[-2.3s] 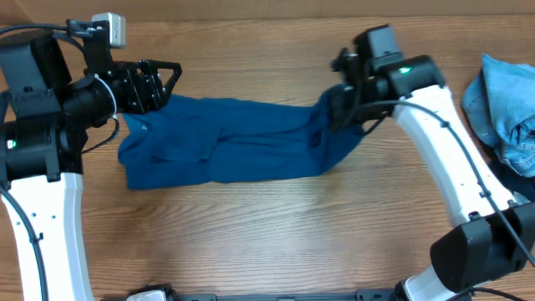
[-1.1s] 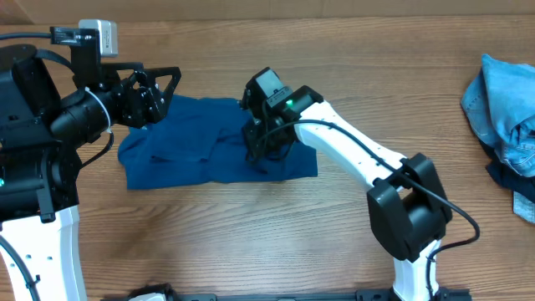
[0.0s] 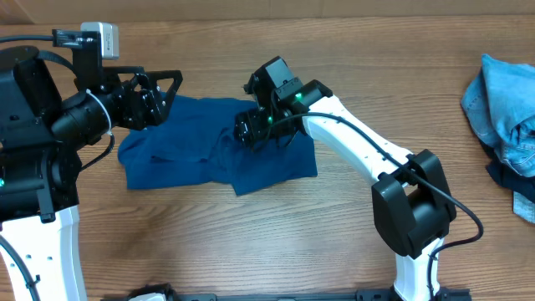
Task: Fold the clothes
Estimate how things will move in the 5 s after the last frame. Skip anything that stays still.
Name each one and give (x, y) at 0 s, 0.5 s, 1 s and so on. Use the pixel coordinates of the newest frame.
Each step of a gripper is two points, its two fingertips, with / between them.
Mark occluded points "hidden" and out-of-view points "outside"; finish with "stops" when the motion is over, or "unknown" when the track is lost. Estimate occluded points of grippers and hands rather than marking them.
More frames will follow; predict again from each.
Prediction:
robot's left gripper: (143, 72)/(178, 74) (143, 71)/(178, 74) (143, 73)/(178, 75) (144, 76)/(179, 77) (144, 76)/(179, 77) (145, 80)/(180, 81) (116, 94)/(165, 90) (85, 126)/(113, 101) (133, 145)/(145, 124) (140, 142)/(154, 121) (160, 136)/(177, 120)
robot's right gripper: (237, 139)/(263, 132) (234, 144)/(257, 140) (217, 122)/(225, 121) (231, 103)/(253, 104) (242, 126)/(266, 127) (263, 116)/(284, 115) (285, 92)/(314, 89) (325, 67)/(366, 66) (336, 77)/(378, 77) stops

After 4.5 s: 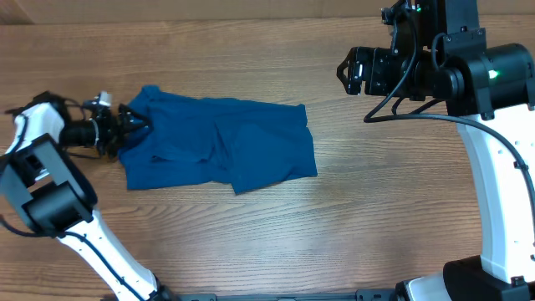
robot's left gripper: (140, 142)/(154, 121) (160, 136)/(177, 120) (159, 139)/(176, 123) (134, 145)/(153, 120) (97, 111)/(127, 92) (42, 133)/(107, 122) (47, 139)/(107, 124) (50, 134)/(106, 117) (55, 130)/(106, 111) (63, 127)/(109, 108) (71, 128)/(113, 108)
robot's right gripper: (336, 77)/(378, 77) (336, 77)/(378, 78) (336, 77)/(378, 78) (329, 86)/(373, 90) (327, 91)/(368, 96) (315, 117)/(349, 121) (304, 128)/(329, 135) (286, 137)/(308, 146) (281, 149)/(292, 152) (308, 127)/(328, 131) (301, 128)/(326, 134)

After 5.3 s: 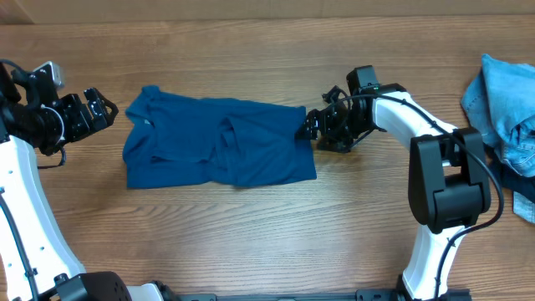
dark blue T-shirt: (217, 140) (212, 141) (217, 140) (241, 138) (276, 133) (303, 121) (279, 129) (270, 131) (278, 129) (295, 122) (291, 124)
robot's right gripper: (295, 140)/(317, 148) (273, 148)/(282, 150) (284, 148)/(285, 149) (316, 135)/(317, 136) (357, 116)/(357, 116) (365, 92)/(366, 92) (302, 100)/(303, 100) (277, 109)/(277, 109) (305, 116)/(306, 116) (350, 89)/(351, 89) (328, 91)/(329, 91)

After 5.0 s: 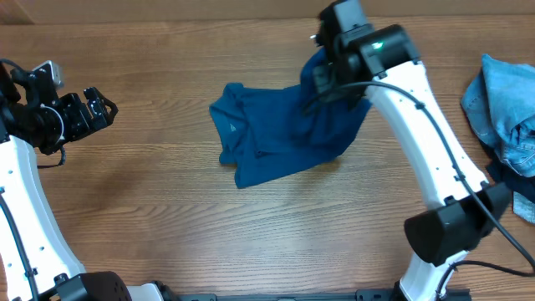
dark blue T-shirt: (291, 124) (271, 134) stops
robot's right gripper: (328, 91)/(329, 91) (265, 125)/(266, 125) (230, 144)/(245, 137) (218, 153)/(232, 145) (257, 138)/(265, 135) (249, 184)/(255, 182) (242, 148)/(251, 144) (245, 170)/(253, 167) (228, 145)/(234, 142) (217, 114)/(223, 111) (231, 131)/(239, 128)

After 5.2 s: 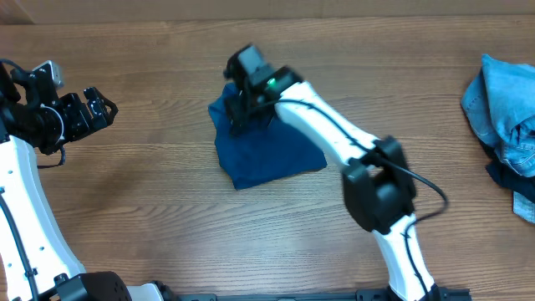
dark blue T-shirt: (267, 135) (267, 135) (267, 135) (267, 135) (267, 135) (267, 135) (267, 135) (267, 135) (236, 126) (200, 115) (200, 115)
robot's left gripper: (74, 129)/(114, 108) (74, 129)/(114, 108) (74, 129)/(114, 108) (72, 125)/(111, 101) (123, 114)/(158, 94) (174, 116)/(214, 102) (236, 137)/(271, 140) (256, 162)/(276, 168) (237, 159)/(255, 165) (179, 144)/(198, 145) (209, 120)/(238, 123)
robot's right gripper: (229, 120)/(246, 113) (253, 108)/(274, 105) (260, 150)/(283, 149) (285, 88)/(319, 86) (329, 88)/(366, 95) (329, 91)/(368, 98) (372, 80)/(406, 94) (390, 83)/(423, 100) stops

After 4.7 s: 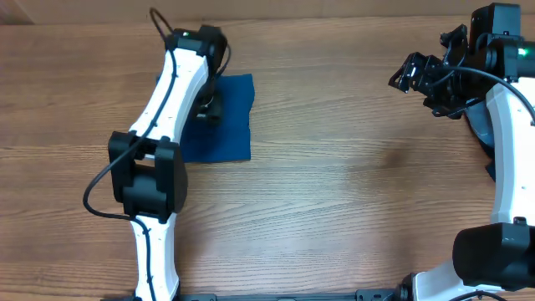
dark blue T-shirt: (200, 115) (200, 115) (200, 115) (200, 115) (200, 115) (198, 115) (195, 115) (188, 115) (200, 105) (162, 86) (117, 76)
robot's left gripper: (183, 125)/(209, 127) (222, 117)/(251, 121) (228, 105)/(256, 109) (234, 121)/(259, 127) (221, 116)/(245, 121) (219, 114)/(237, 120) (215, 117)/(230, 121) (215, 120)/(217, 121) (215, 96)/(218, 97) (165, 71)/(168, 72) (110, 51)/(115, 51)
robot's right gripper: (388, 85)/(423, 101) (390, 85)/(426, 102) (391, 81)/(427, 97) (404, 80)/(436, 100) (404, 82)/(435, 100) stops

